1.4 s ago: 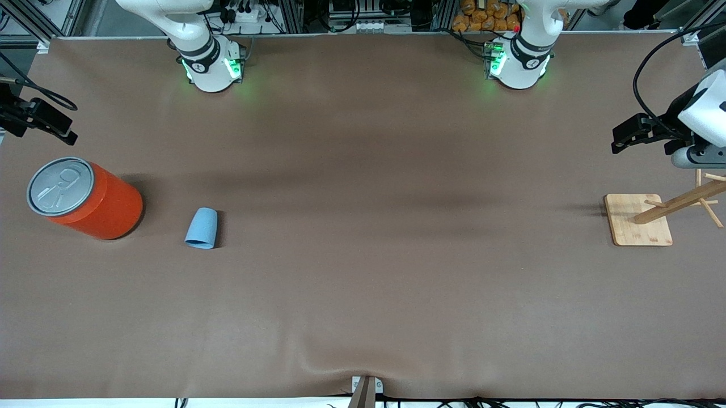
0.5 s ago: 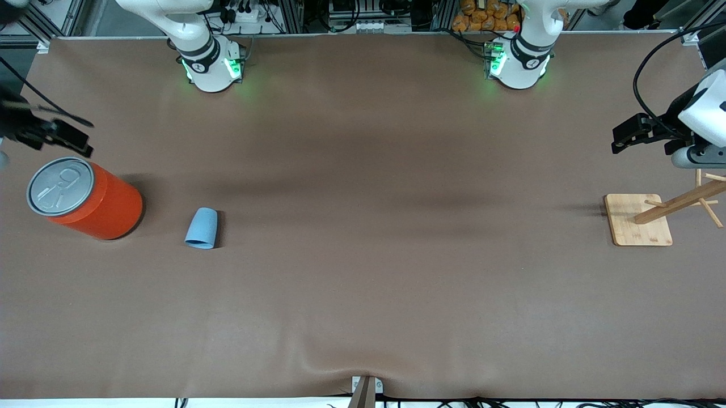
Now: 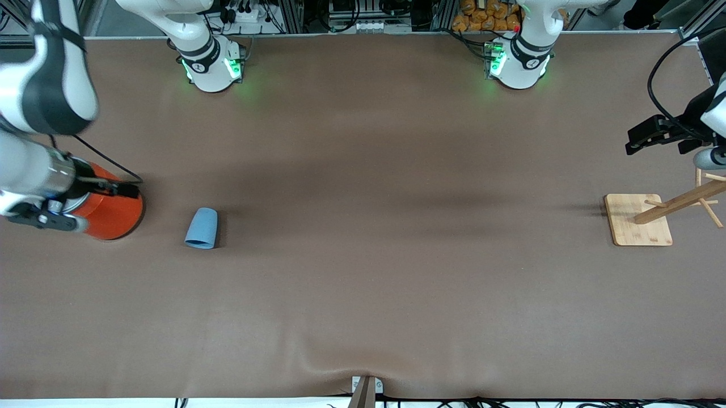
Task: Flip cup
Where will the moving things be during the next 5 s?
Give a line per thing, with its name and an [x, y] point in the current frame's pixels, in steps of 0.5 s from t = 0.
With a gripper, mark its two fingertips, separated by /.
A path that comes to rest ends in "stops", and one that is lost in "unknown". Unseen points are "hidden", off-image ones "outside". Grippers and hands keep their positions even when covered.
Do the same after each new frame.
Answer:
blue cup: [202, 229] [202, 229] [202, 229] [202, 229] [207, 231] [231, 237] [274, 241] [312, 237] [355, 224] [381, 200] [384, 198]
robot's left gripper: [629, 151]/[677, 150] [634, 151]/[682, 149] [635, 151]/[683, 149] [635, 151]/[683, 149] [634, 151]/[681, 149] [632, 152]/[679, 151] [628, 155]/[675, 153] [630, 157]/[676, 156] [630, 158]/[676, 156] [628, 160]/[674, 159] [623, 165]/[668, 163]
robot's right gripper: [96, 187]/[134, 193] [140, 204]/[171, 209] [164, 211]/[195, 214] [181, 228]/[211, 225] [188, 230]/[212, 228] [212, 238]/[238, 231] [266, 240]/[290, 225] [309, 245]/[324, 222] [352, 235]/[356, 211] [381, 210]/[380, 188] [387, 207]/[385, 186]

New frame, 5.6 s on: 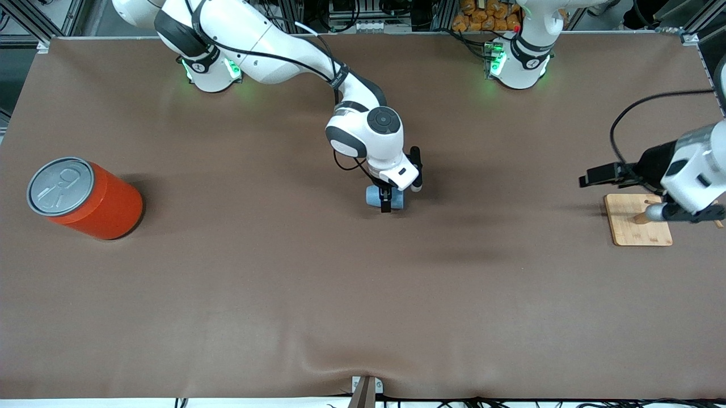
blue cup: [385, 197] [385, 199] [385, 198] [385, 197] [385, 196] [386, 196] [386, 196] [412, 213] [442, 233] [481, 252] [544, 265]
robot's left gripper: [582, 183]/[617, 184] [510, 192]/[536, 198] [448, 188]/[470, 195] [406, 196]/[427, 199] [396, 201]/[416, 202] [387, 200]/[407, 199] [385, 202]/[399, 202] [385, 205]/[389, 205] [406, 220]/[408, 220] [473, 254]/[476, 254] [531, 271]/[534, 271]
robot's right gripper: [385, 210]/[384, 184] [384, 207]/[383, 180] [369, 201]/[372, 169] [288, 248]/[304, 215] [186, 266]/[219, 237] [98, 244]/[143, 239] [62, 207]/[102, 220] [52, 162]/[89, 178] [12, 150]/[51, 163] [13, 154]/[53, 168] [18, 146]/[58, 160]

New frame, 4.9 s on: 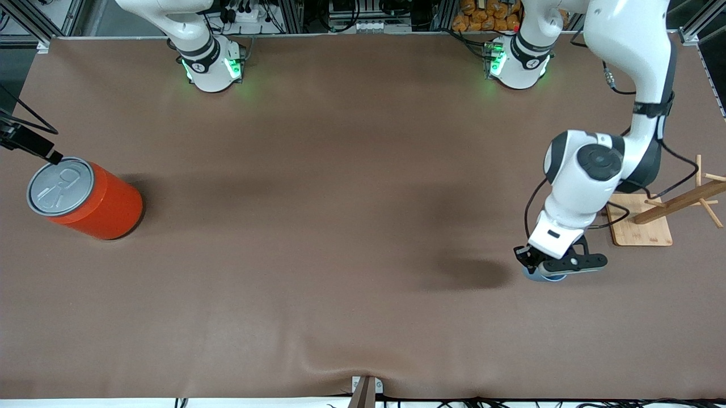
blue cup: [544, 265] hidden hidden [542, 249] stops
robot's left gripper: [530, 271]/[532, 271] [532, 263]/[535, 263] [532, 266]/[546, 264] [539, 252]/[579, 249] [584, 200]/[632, 206] [592, 151]/[641, 150] [633, 139]/[681, 134] [613, 135]/[663, 137] [616, 135]/[667, 138] [611, 135]/[662, 136] [608, 135]/[658, 137]

